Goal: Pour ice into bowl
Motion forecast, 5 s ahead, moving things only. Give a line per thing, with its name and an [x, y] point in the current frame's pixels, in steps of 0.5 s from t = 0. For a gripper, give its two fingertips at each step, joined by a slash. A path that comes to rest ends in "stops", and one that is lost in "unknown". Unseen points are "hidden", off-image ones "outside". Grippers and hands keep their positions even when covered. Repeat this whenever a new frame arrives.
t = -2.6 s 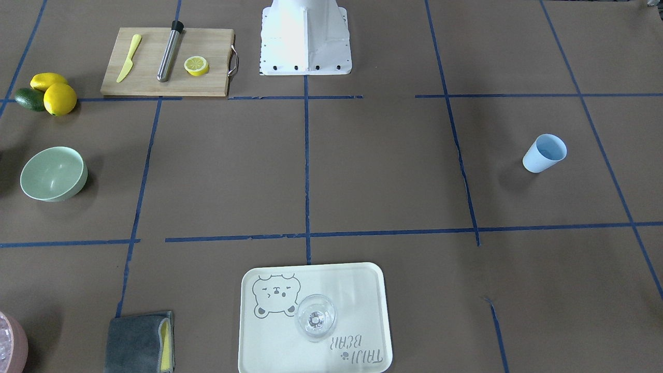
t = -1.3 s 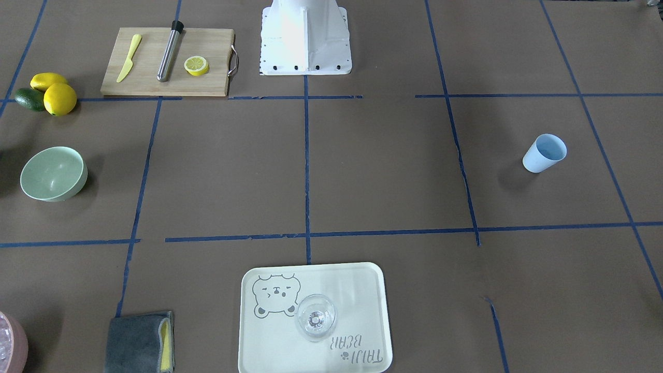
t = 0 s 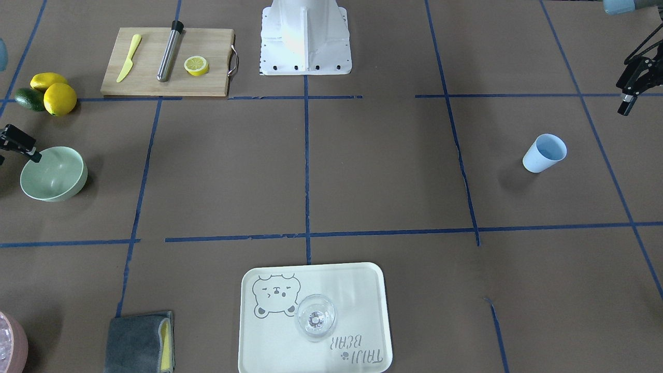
green bowl: [54, 174] [59, 168] [64, 161] [75, 155] [123, 154] [172, 152] [223, 150] [281, 146] [339, 141] [368, 147] [384, 157]
robot's left gripper: outside/[625, 114] outside/[622, 114] [662, 122]/[619, 118] [628, 129]/[588, 127] [636, 112]/[597, 110] [608, 114]/[573, 113] [570, 116]/[538, 116] [551, 114]/[521, 116] [558, 117]/[527, 120] [562, 123]/[531, 128] [559, 128]/[529, 133]
robot's right gripper: [39, 160]/[5, 163] [48, 169]/[18, 171] [42, 171]/[39, 172] [52, 159]/[51, 159] [72, 152]/[71, 153] [126, 161]/[124, 161] [211, 149]/[209, 149] [278, 125]/[276, 125] [315, 134]/[313, 134] [361, 146]/[359, 146] [375, 154]/[374, 154]

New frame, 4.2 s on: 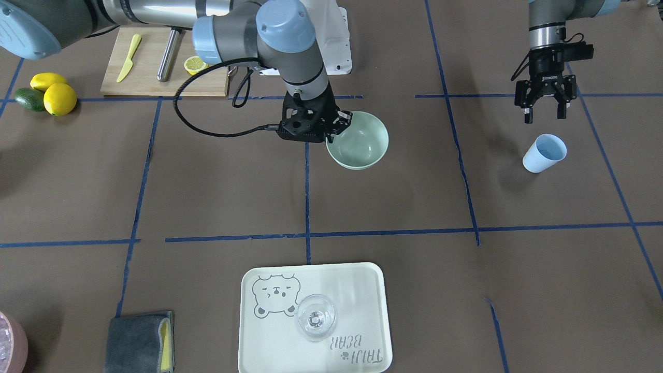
green bowl: [357, 140] [373, 150] [389, 161] [399, 167] stops
light blue cup: [544, 153] [544, 153] [544, 153] [544, 153] [544, 153] [544, 153] [544, 154] [544, 155] [532, 154] [518, 153] [503, 152]
robot's left gripper: [561, 119]/[530, 123] [561, 126]/[530, 130] [558, 129]/[528, 133] [555, 134]/[524, 139] [556, 138]/[525, 143] [554, 144]/[524, 150] [559, 155]/[528, 162] [563, 160]/[532, 168] [558, 166]/[535, 171] [558, 160]/[530, 165] [512, 167]/[482, 169]
robot's right gripper: [331, 140]/[329, 139] [369, 149]/[368, 149] [376, 157]/[375, 156] [382, 163]/[365, 160] [394, 161]/[358, 157] [398, 159]/[361, 155] [394, 151]/[355, 148] [380, 154]/[340, 151] [375, 158]/[335, 154] [346, 153]/[307, 151] [320, 152]/[282, 151]

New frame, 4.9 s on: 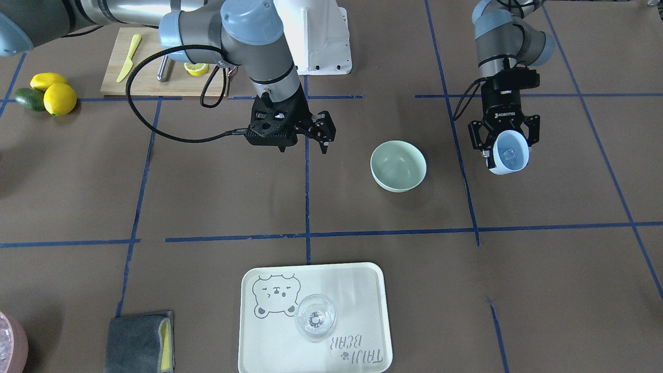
light blue cup: [508, 152] [487, 152] [466, 152] [448, 152] [448, 153] [449, 153] [451, 152] [453, 150] [470, 148] [490, 146] [510, 143]
clear ice cubes: [509, 156] hidden hidden hidden hidden hidden hidden [394, 172] stops
robot's left gripper: [523, 165]/[494, 168] [493, 169]/[462, 170] [490, 171]/[460, 174] [460, 162]/[437, 168] [455, 161]/[439, 168] [452, 160]/[445, 168] [452, 158]/[451, 167] [453, 155]/[454, 165] [453, 155]/[455, 165] [462, 154]/[462, 164] [510, 148]/[507, 158]
robot's right gripper: [323, 151]/[285, 150] [299, 155]/[261, 154] [281, 152]/[243, 152] stops

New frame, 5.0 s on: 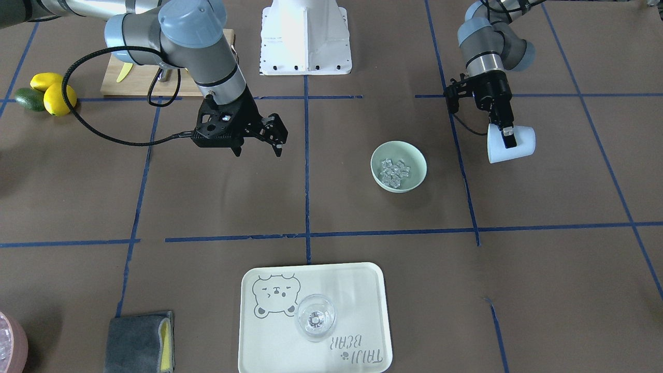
light blue cup: [511, 143] [540, 135] [568, 128] [580, 124] [567, 126] [562, 128] [562, 130] [560, 132] [557, 135] stops
robot's left gripper: [513, 147]/[510, 157] [569, 133]/[563, 144] [596, 126]/[585, 140] [591, 126]/[570, 139] [582, 133]/[553, 141] [579, 139]/[547, 141] [577, 143]/[549, 141] [572, 145]/[546, 142] [568, 148]/[543, 145] stops
robot's right gripper: [278, 154]/[241, 154] [279, 154]/[242, 154] [281, 153]/[244, 153] [281, 153]/[244, 154] [282, 154]/[244, 155] [281, 155]/[243, 155] [278, 156]/[240, 157] [289, 154]/[251, 154] [326, 155]/[290, 155] [364, 159]/[328, 158] [386, 168]/[351, 167]

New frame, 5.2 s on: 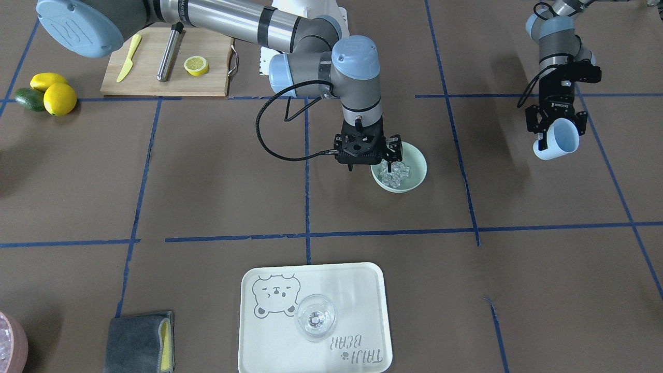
green bowl: [399, 167] [398, 167] [398, 167] [400, 165] [404, 162] [406, 161] [408, 160] [355, 158] [297, 157] [225, 160] [159, 162]
light blue cup: [556, 139] [555, 142] [554, 145] [548, 151] [542, 155] stops
clear ice cubes: [394, 173] [393, 173] [393, 173] [395, 171] [398, 169] [400, 168] [402, 167] [352, 165] [297, 164] [229, 166] [166, 168]
robot's left gripper: [568, 152]/[544, 150] [568, 153]/[544, 151] [571, 153]/[543, 151] [573, 152]/[538, 149] [571, 153]/[535, 150] [572, 154]/[536, 151] [581, 156]/[544, 153] [600, 164]/[559, 163] [614, 166]/[569, 170] [640, 167]/[590, 169] [656, 161]/[608, 156]
robot's right gripper: [388, 170]/[352, 169] [387, 169]/[354, 168] [377, 168]/[366, 168] [372, 168]/[371, 168] [377, 165]/[376, 165] [381, 163]/[379, 163] [379, 163]/[377, 163] [332, 162]/[330, 163] [270, 161]/[268, 161] [202, 162]/[200, 162] [127, 169]/[126, 169]

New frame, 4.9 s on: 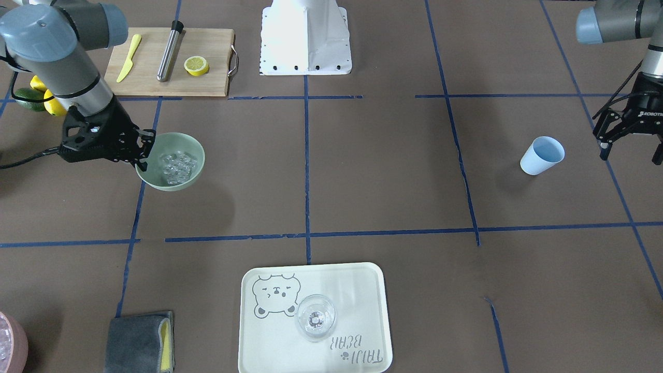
green bowl: [171, 162] [123, 163] [74, 165] [59, 167] stops
clear ice cubes: [177, 168] [132, 169] [87, 171] [73, 171] stops
robot's left gripper: [654, 163]/[605, 159] outside/[630, 155] outside/[647, 152] outside/[650, 152] outside/[656, 147] outside outside outside stops
robot's right gripper: [147, 169]/[145, 169] [78, 164]/[76, 164] [46, 171]/[45, 172] [38, 172]/[30, 173] [25, 171]/outside outside outside outside outside outside outside

